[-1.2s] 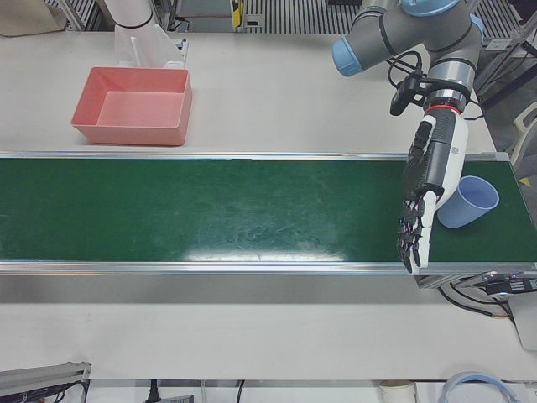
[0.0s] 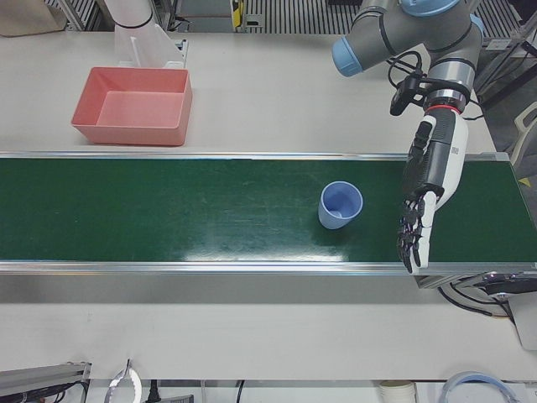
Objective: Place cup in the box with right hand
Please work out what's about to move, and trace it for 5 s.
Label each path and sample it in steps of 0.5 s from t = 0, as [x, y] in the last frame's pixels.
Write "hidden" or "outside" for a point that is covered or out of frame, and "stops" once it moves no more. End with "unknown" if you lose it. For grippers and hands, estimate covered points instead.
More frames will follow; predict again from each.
blue plastic cup: [340, 205] [284, 204] [227, 204] [173, 203] [121, 203] [79, 202] hidden hidden hidden hidden hidden

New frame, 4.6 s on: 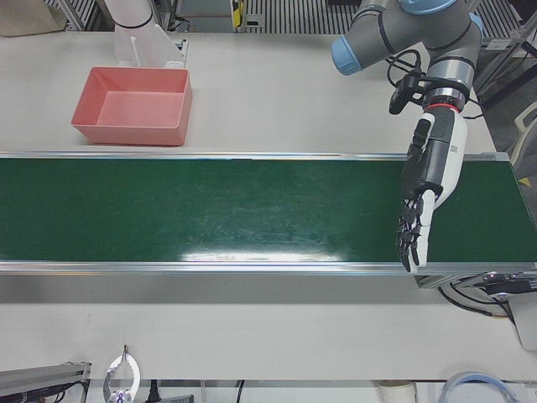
blue plastic cup: hidden hidden hidden hidden hidden [55, 26] [78, 50] [108, 84] [127, 108] stops

